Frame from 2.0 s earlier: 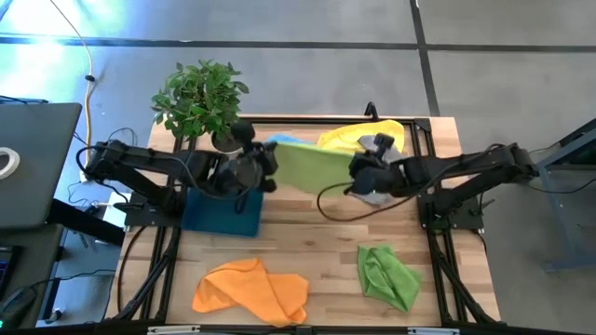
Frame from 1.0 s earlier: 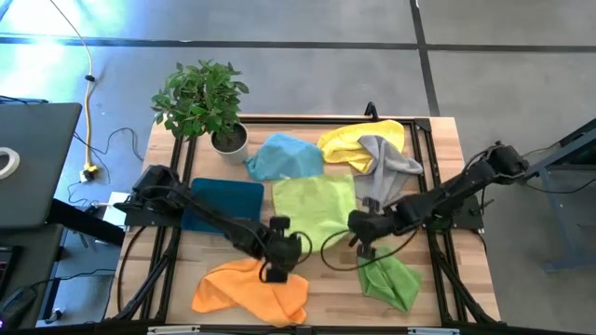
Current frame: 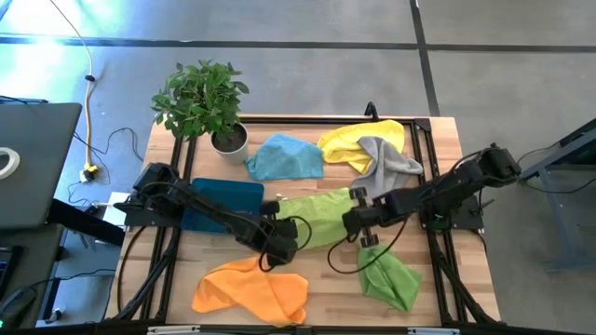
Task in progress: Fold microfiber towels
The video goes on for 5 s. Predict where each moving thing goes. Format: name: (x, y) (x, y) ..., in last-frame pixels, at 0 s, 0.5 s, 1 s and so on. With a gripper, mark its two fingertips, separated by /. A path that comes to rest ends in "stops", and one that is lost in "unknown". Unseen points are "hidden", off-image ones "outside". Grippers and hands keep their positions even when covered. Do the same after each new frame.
light green towel: (316, 220) (316, 215) (317, 214) (318, 212) (319, 210) (320, 208) (322, 207) (325, 214) (325, 214) (326, 215) (329, 218)
robot's left gripper: (284, 229)/(284, 229) (283, 211)/(283, 211) (279, 207)/(279, 207) (276, 204)/(276, 204) (275, 197)/(276, 201) (281, 217)/(280, 225) (288, 222)/(288, 228) (289, 217)/(290, 223) (287, 221)/(286, 227) (282, 221)/(283, 226) (290, 234)/(292, 239)
robot's right gripper: (349, 218)/(349, 218) (344, 200)/(344, 200) (343, 196)/(343, 196) (342, 191)/(341, 188) (346, 191)/(346, 184) (344, 208)/(347, 202) (353, 218)/(356, 212) (361, 223)/(364, 217) (367, 225)/(372, 219) (362, 229)/(371, 224) (365, 223)/(374, 219)

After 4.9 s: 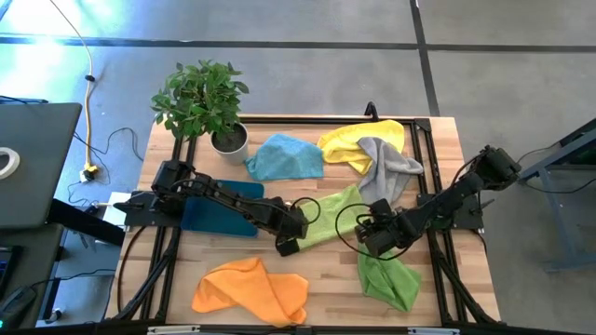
light green towel: (328, 217) (332, 221) (334, 221) (337, 221) (332, 223) (324, 235) (321, 241) (319, 245) (317, 246) (315, 241) (317, 232)
robot's left gripper: (287, 230)/(288, 236) (295, 237)/(297, 243) (297, 230)/(299, 236) (294, 239)/(295, 245) (287, 244)/(287, 251) (279, 250)/(279, 258) (275, 254)/(275, 261) (271, 259)/(271, 267) (272, 262)/(274, 269) (274, 257)/(277, 265) (282, 237)/(286, 243)
robot's right gripper: (364, 222)/(373, 219) (367, 222)/(376, 219) (371, 217)/(372, 216) (375, 206)/(375, 206) (346, 212)/(346, 212) (325, 241)/(325, 240) (322, 256)/(322, 256) (322, 279)/(323, 271) (331, 250)/(331, 241) (332, 244)/(331, 235) (336, 232)/(338, 223)

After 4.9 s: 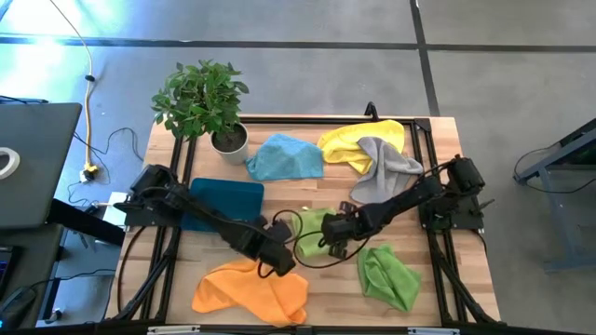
light green towel: (315, 234) (324, 226) (324, 226) (324, 226) (324, 226) (324, 226) (324, 226) (325, 226) (327, 226) (328, 226) (318, 229)
robot's left gripper: (281, 240)/(285, 247) (289, 224)/(297, 232) (294, 221)/(304, 228) (295, 221)/(304, 228) (295, 221)/(304, 228) (297, 224)/(307, 231) (297, 231)/(309, 237) (299, 227)/(313, 232) (304, 223)/(316, 229) (309, 223)/(311, 224) (310, 227)/(310, 227)
robot's right gripper: (332, 235)/(335, 227) (345, 218)/(347, 209) (355, 214)/(357, 206) (358, 214)/(359, 205) (362, 214)/(364, 206) (363, 218)/(364, 210) stops

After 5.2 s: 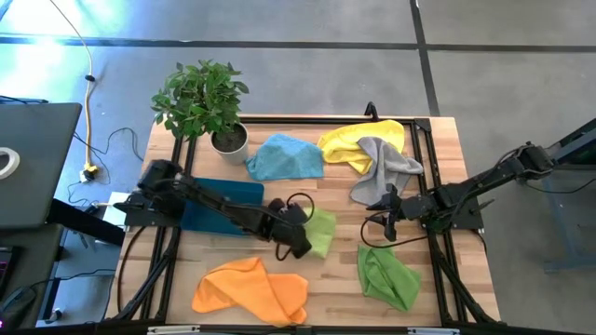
light green towel: (313, 231) (272, 216) (242, 207) (227, 207) (220, 208) stops
orange towel: (253, 291) (253, 291) (253, 291) (253, 291) (253, 291) (253, 291) (253, 291) (261, 287) (268, 283) (276, 278) (288, 260)
robot's left gripper: (301, 224)/(301, 224) (259, 206)/(259, 206) (230, 200)/(230, 200) (216, 202)/(217, 203) (207, 198)/(213, 204) (257, 242)/(260, 255) (273, 283)/(266, 295) (274, 293)/(266, 302) (276, 288)/(276, 289) (299, 265)/(298, 265) (313, 229)/(313, 229)

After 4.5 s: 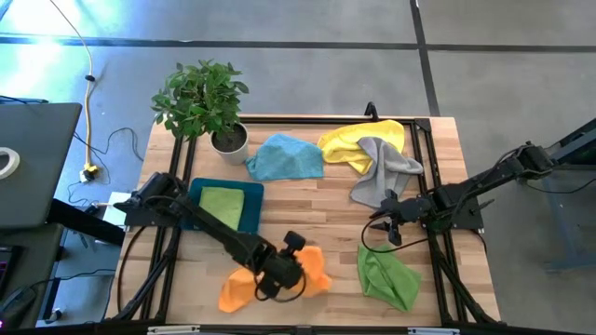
orange towel: (276, 278) (288, 260) (301, 243) (306, 235) (306, 235) (308, 235) (309, 234) stops
robot's left gripper: (299, 265)/(298, 265) (313, 229)/(313, 229) (321, 215)/(321, 215) (322, 213)/(322, 213) (322, 214)/(322, 214) (325, 216)/(325, 216) (318, 209)/(318, 210) (318, 203)/(318, 203) (318, 205)/(318, 206) (313, 231)/(313, 237) (325, 239)/(324, 248)
robot's right gripper: (370, 227)/(370, 219) (364, 222)/(364, 214) (359, 213)/(359, 205) (357, 214)/(357, 206) (349, 222)/(348, 211) (333, 223)/(333, 211) (338, 233)/(337, 221) (339, 230)/(338, 223) (339, 222)/(339, 222) (345, 239)/(345, 239) (353, 227)/(353, 227)

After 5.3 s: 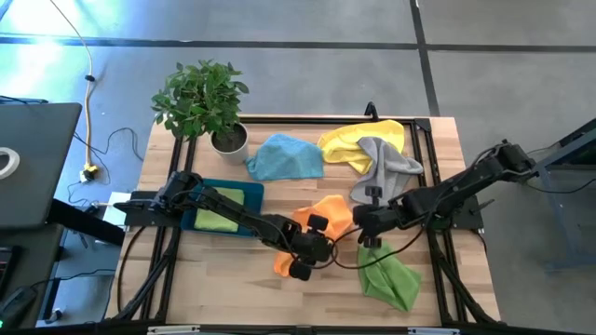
orange towel: (313, 232) (313, 230) (312, 229) (310, 229) (309, 221) (313, 201) (317, 192) (315, 210) (314, 227) (315, 234) (313, 234)
robot's left gripper: (325, 249)/(323, 256) (313, 248)/(311, 254) (308, 249)/(306, 255) (296, 235)/(296, 237) (285, 214)/(285, 214) (276, 189)/(276, 189) (281, 163)/(281, 164) (283, 199)/(283, 199) (290, 265)/(290, 265) (288, 279)/(288, 279) (284, 264)/(284, 264)
robot's right gripper: (355, 217)/(355, 217) (354, 211)/(354, 211) (354, 204)/(354, 204) (355, 204)/(355, 204) (351, 194)/(351, 194) (356, 170)/(356, 170) (362, 153)/(362, 153) (358, 191)/(358, 191) (361, 248)/(361, 248) (365, 255)/(365, 255) (352, 230)/(352, 230)

